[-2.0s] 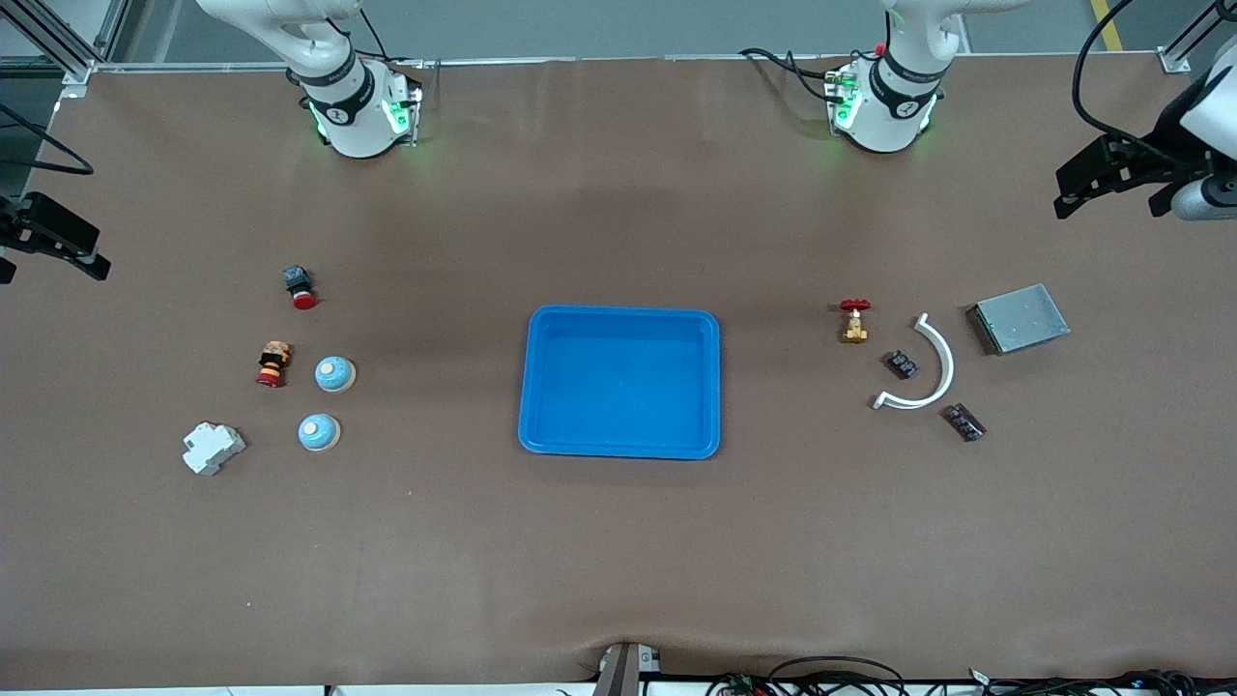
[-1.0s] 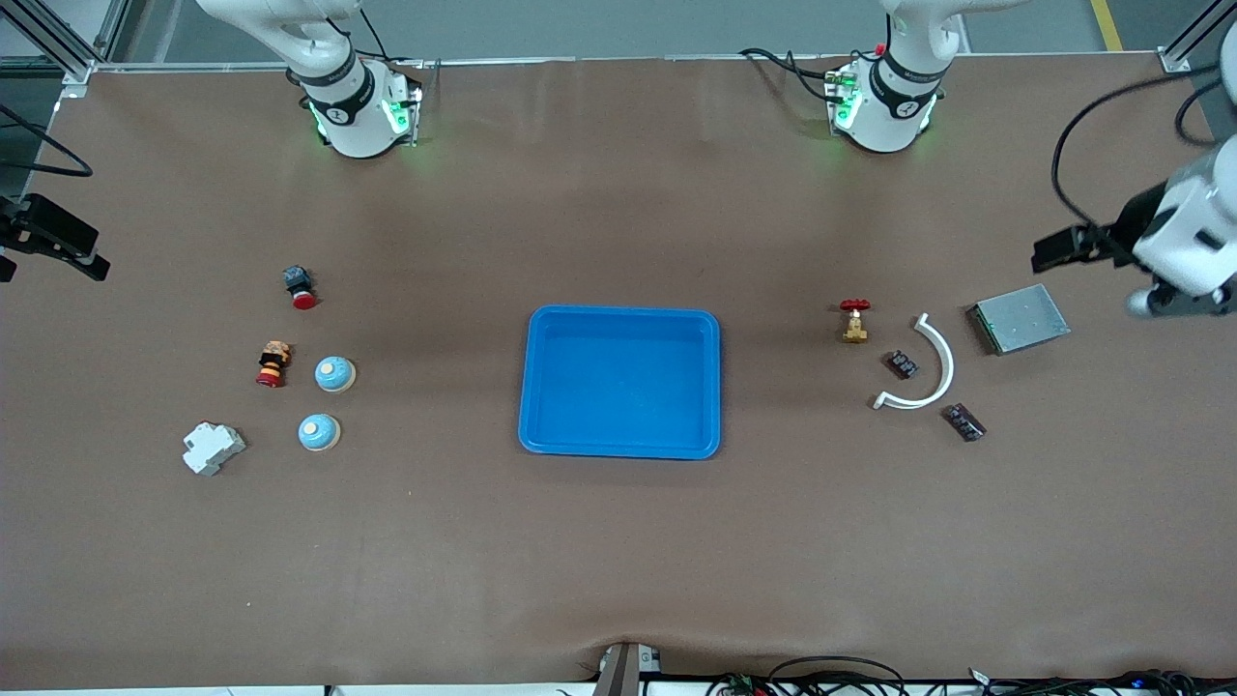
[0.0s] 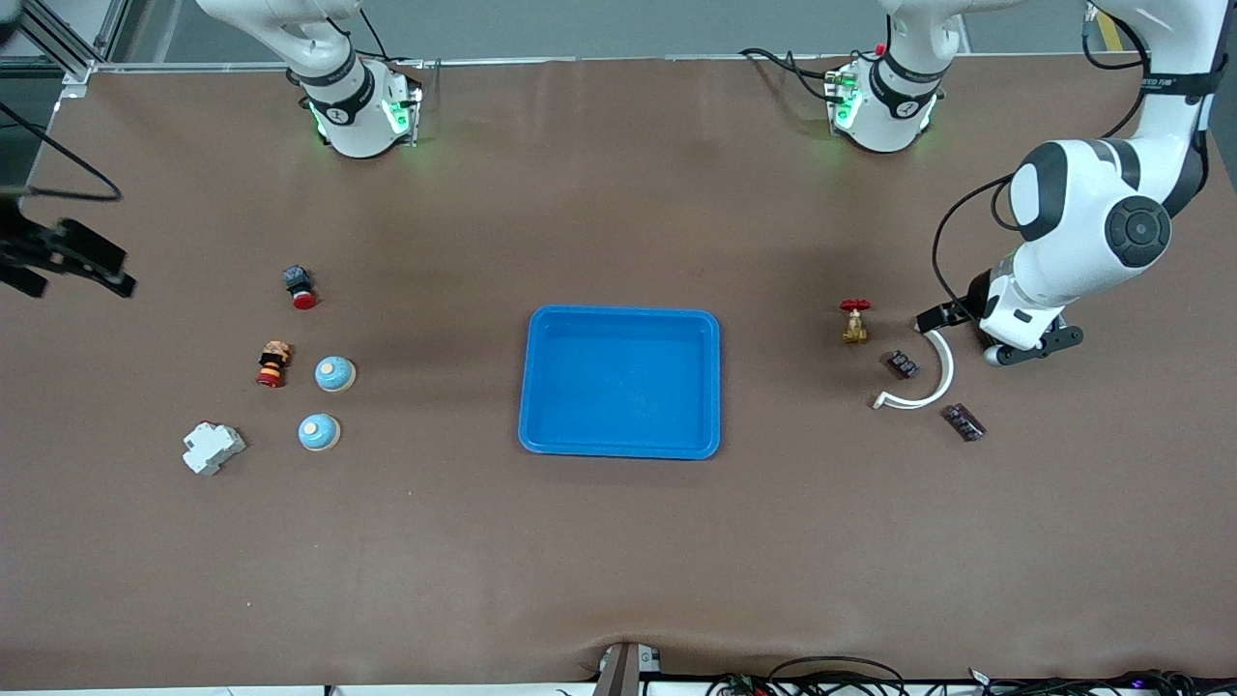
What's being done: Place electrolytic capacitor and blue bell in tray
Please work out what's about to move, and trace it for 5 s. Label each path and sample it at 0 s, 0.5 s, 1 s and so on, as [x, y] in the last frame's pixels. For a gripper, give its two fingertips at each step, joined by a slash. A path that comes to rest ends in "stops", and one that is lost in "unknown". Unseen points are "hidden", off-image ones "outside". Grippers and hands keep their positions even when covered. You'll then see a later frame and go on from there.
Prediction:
blue bell: [334, 373] [334, 373] [334, 373] [334, 373] [336, 372] [342, 367] [357, 363] [449, 354] [541, 345] [567, 352] [574, 352]
short black electrolytic capacitor: [901, 363] [901, 363] [901, 363] [901, 364] [883, 369] [792, 368] [708, 368] [696, 370] [683, 373] stops
robot's left gripper: [921, 328]/[970, 314] [902, 345]/[933, 325] [895, 363]/[920, 345] [896, 367]/[908, 358] [886, 374]/[899, 364] [795, 360]/[807, 347] [699, 370]/[707, 353] [678, 367]/[686, 351] [678, 372]/[690, 349] [714, 404]/[736, 358] [868, 435]/[893, 388]
robot's right gripper: [55, 295]/[136, 295] [219, 357]/[278, 357] [270, 364]/[322, 364] [302, 384]/[351, 383] [311, 382]/[359, 381] [320, 382]/[355, 379] [343, 367]/[379, 368] [454, 346]/[490, 353] [528, 340]/[561, 350] [558, 347]/[590, 358] [557, 351]/[589, 362]

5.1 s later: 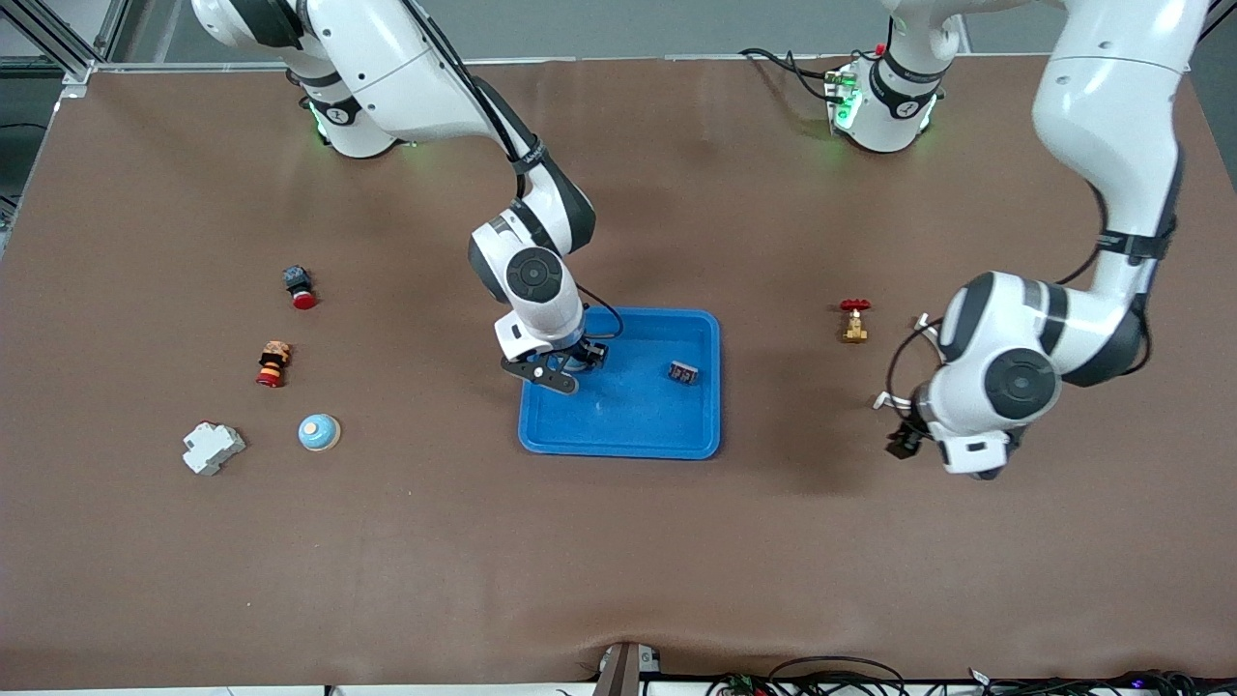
blue bell: [319, 431] [319, 431] [319, 431] [319, 431] [319, 431] [319, 431] [319, 431] [319, 431] [319, 431] [341, 427] [402, 417]
long black electrolytic capacitor: hidden [964, 421] [964, 421] [964, 421] [964, 421] [961, 424] [935, 427] [867, 426] [765, 422] [707, 419] [700, 419]
robot's left gripper: [898, 438]/[927, 393] [987, 429]/[1026, 394] [975, 427]/[1011, 396] [968, 432]/[999, 406] [960, 433]/[987, 410] [961, 428]/[975, 416] [943, 437]/[957, 424] [868, 435]/[877, 418] [762, 432]/[766, 413] [690, 425]/[692, 405] [678, 417]/[682, 400]
robot's right gripper: [557, 352]/[590, 364] [555, 346]/[603, 362] [472, 395]/[525, 400] [313, 457]/[370, 450] [287, 466]/[342, 455] [278, 449]/[331, 439] [286, 446]/[337, 435] [288, 446]/[340, 436] [290, 442]/[340, 432] [301, 442]/[337, 434] [358, 438]/[393, 435]

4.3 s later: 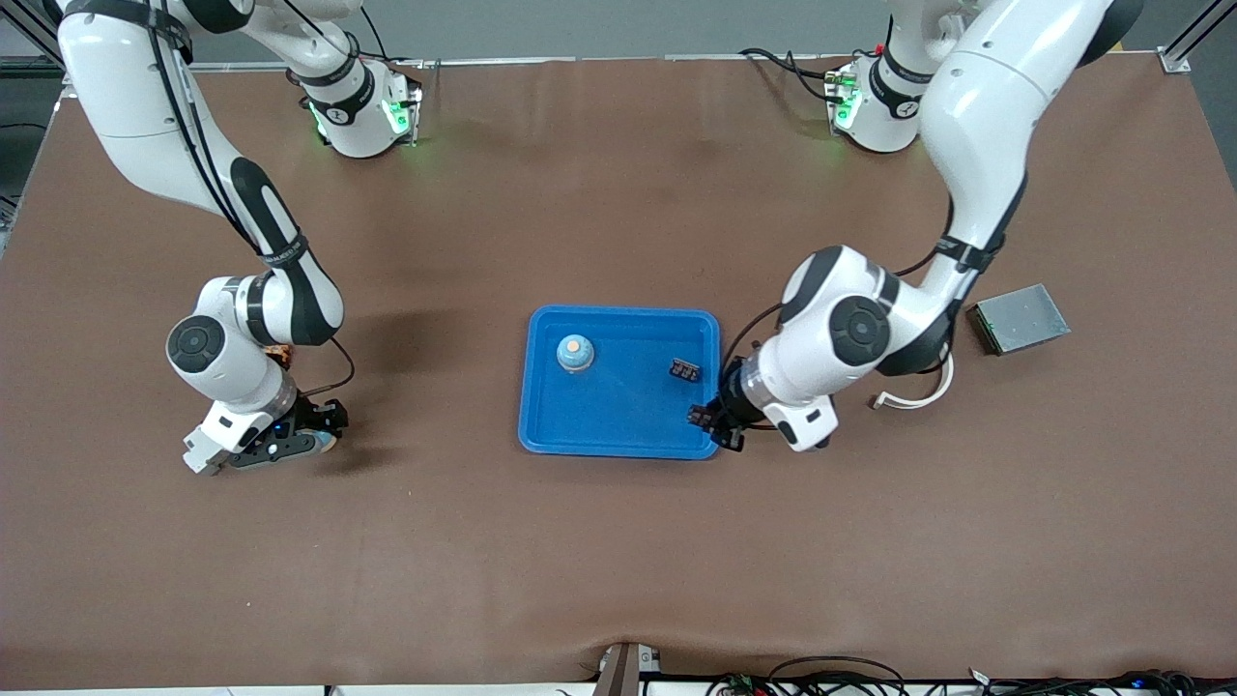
blue bell: [319, 431] [380, 421] [440, 411] [501, 400] [531, 397] [553, 397] [563, 399] stops
robot's left gripper: [708, 429]/[711, 409] [676, 416]/[679, 398] [685, 435]/[691, 402] [727, 465]/[748, 412] [855, 441]/[900, 396] [1025, 328]/[1095, 298] [1095, 253]/[1181, 240] [1103, 228]/[1188, 215] [1106, 235]/[1190, 221] stops
robot's right gripper: [298, 443]/[337, 434] [328, 438]/[363, 433] [416, 423]/[450, 427] [488, 398]/[521, 408] [529, 381]/[561, 394] [543, 390]/[574, 404] [547, 394]/[578, 409] [552, 396]/[583, 410] [541, 395]/[586, 414] [540, 383]/[587, 405] [478, 407]/[533, 418]

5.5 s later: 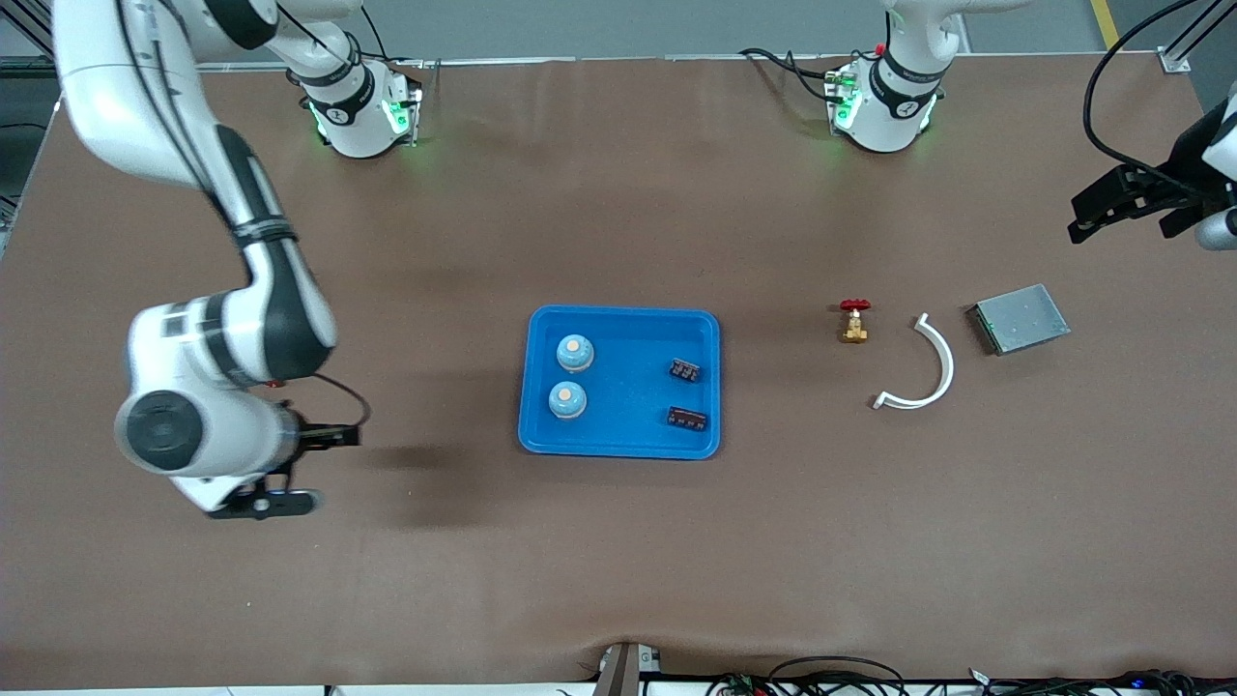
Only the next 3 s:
robot's left gripper: [1075, 238]/[1159, 232] [1049, 244]/[1132, 241] [1045, 242]/[1127, 240] [1043, 236]/[1124, 234] [1052, 228]/[1135, 225] [1062, 219]/[1147, 217] [1059, 213]/[1144, 211]
robot's right gripper: [290, 440]/[352, 438] [183, 418]/[248, 409] [124, 350]/[196, 345] [58, 287]/[136, 285] [52, 250]/[133, 252] stops

